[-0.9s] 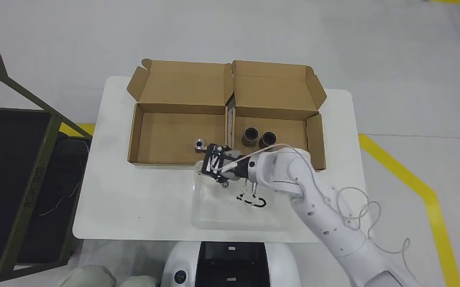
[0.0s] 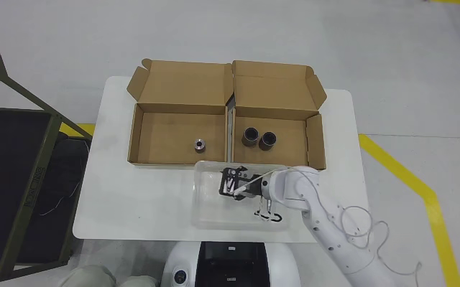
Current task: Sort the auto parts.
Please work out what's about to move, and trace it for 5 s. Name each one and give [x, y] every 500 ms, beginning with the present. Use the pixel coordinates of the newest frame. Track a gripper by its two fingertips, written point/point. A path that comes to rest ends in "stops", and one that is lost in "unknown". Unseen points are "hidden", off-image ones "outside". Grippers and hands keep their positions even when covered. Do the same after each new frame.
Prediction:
small silver metal part: hidden hidden hidden hidden hidden [198, 175] [199, 170] [202, 165] [203, 153] [199, 137] [198, 131]
robot's right gripper: [219, 194]/[224, 170] [220, 194]/[225, 172] [220, 186]/[221, 181] [215, 190]/[215, 184] [201, 192]/[202, 186] [197, 180]/[198, 172] [203, 176]/[204, 167] [207, 179]/[210, 169] [208, 165]/[210, 156] [198, 142]/[201, 135] [198, 130]/[200, 124]

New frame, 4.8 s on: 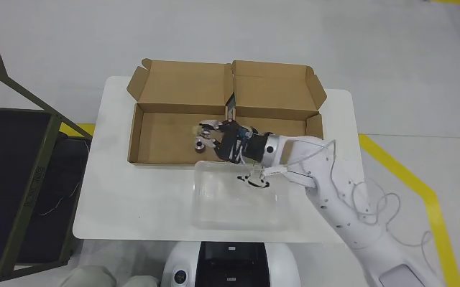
small silver metal part: [198, 131] hidden hidden hidden hidden hidden hidden hidden [209, 131] stops
robot's right gripper: [198, 134]/[200, 127] [202, 124]/[204, 119] [204, 127]/[206, 122] [203, 129]/[206, 125] [202, 133]/[207, 126] [197, 132]/[205, 120] [190, 130]/[198, 115] [205, 142]/[218, 118] [234, 161]/[259, 123] [267, 167]/[301, 133] [295, 176]/[338, 149]

